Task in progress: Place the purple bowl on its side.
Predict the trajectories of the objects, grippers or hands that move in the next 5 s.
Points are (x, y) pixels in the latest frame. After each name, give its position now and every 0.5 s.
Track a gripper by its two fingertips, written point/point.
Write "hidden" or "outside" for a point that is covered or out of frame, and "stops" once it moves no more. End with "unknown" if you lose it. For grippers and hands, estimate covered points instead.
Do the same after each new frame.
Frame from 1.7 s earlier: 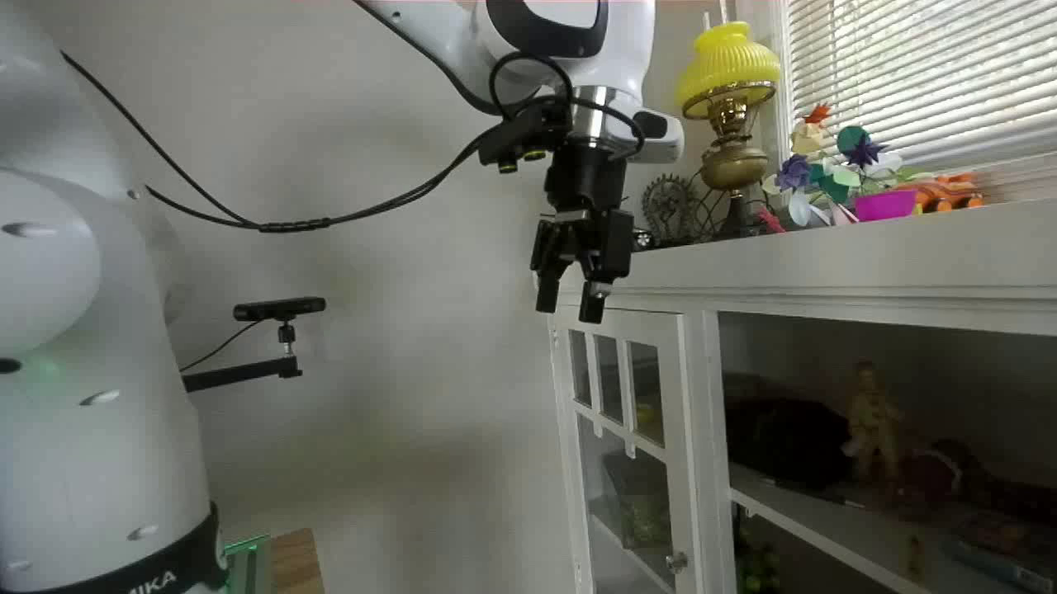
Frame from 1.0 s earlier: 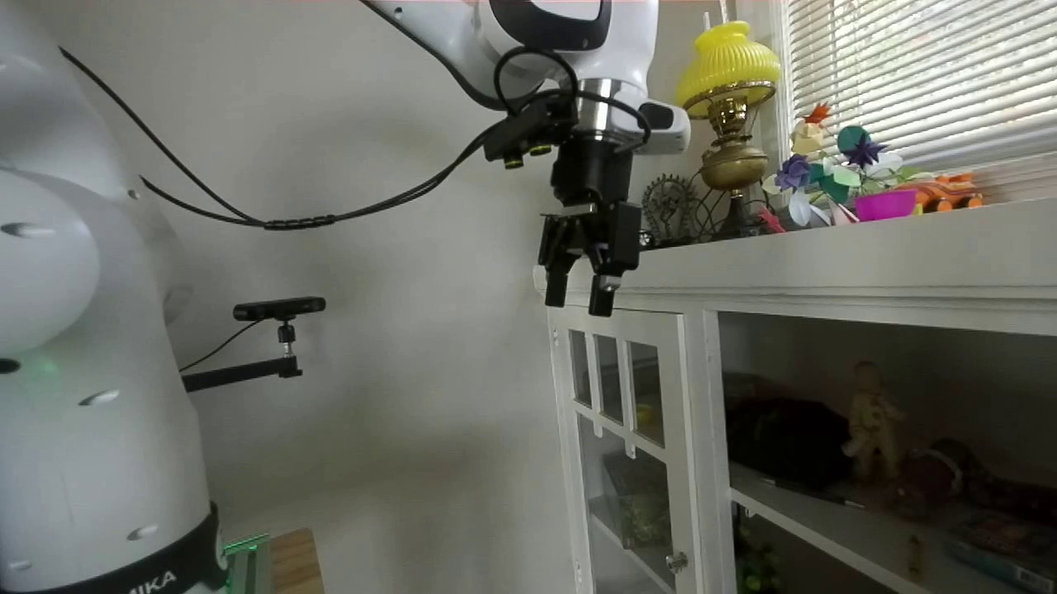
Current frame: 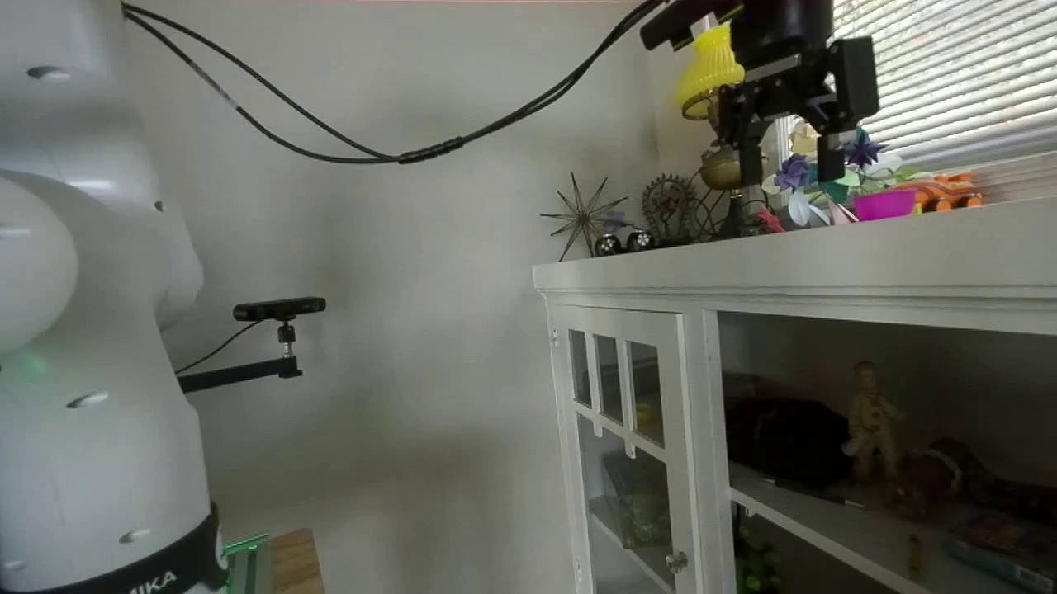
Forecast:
purple bowl: (885, 206) (885, 206) (885, 206) (885, 206) (885, 206) (885, 206) (889, 205) (901, 199) (904, 185) (938, 156) (1032, 96)
gripper: (832, 179)/(758, 186) (838, 194)/(763, 199) (885, 161)/(798, 173) (971, 145)/(861, 160) (999, 139)/(887, 156) (1000, 156)/(894, 168) (968, 186)/(906, 190) (943, 195)/(934, 196) (936, 193)/(931, 193) (978, 133)/(973, 134) outside

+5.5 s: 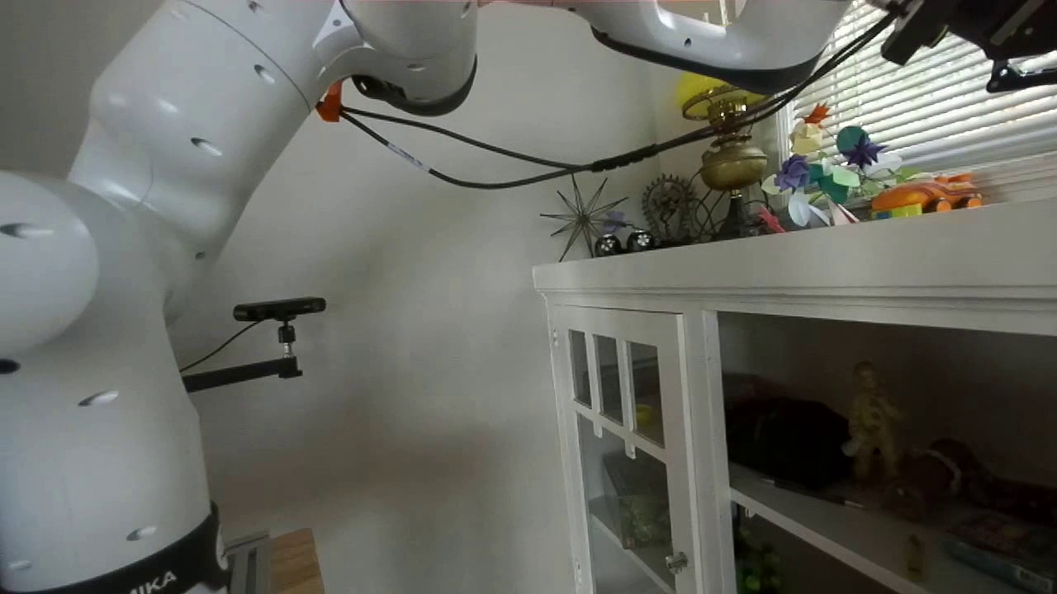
gripper: outside outside outside outside outside outside outside outside/(1014, 148) outside/(964, 94) (954, 15)/(864, 96) (824, 59)/(740, 107)

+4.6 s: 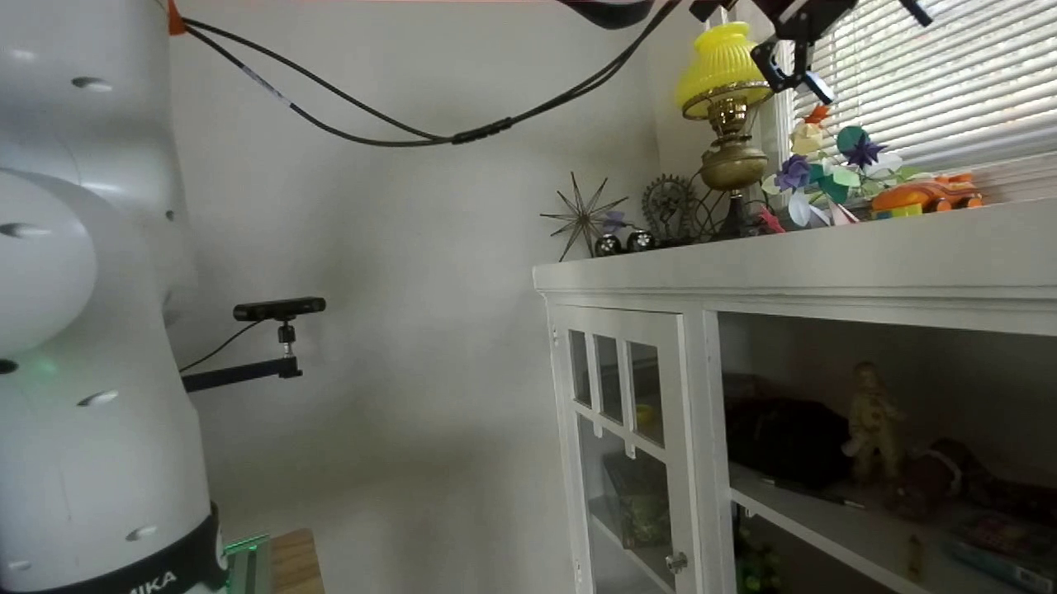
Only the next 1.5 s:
gripper: (931, 21)/(841, 96) (796, 67)/(715, 109) (746, 70)/(680, 108) (746, 70)/(681, 108)

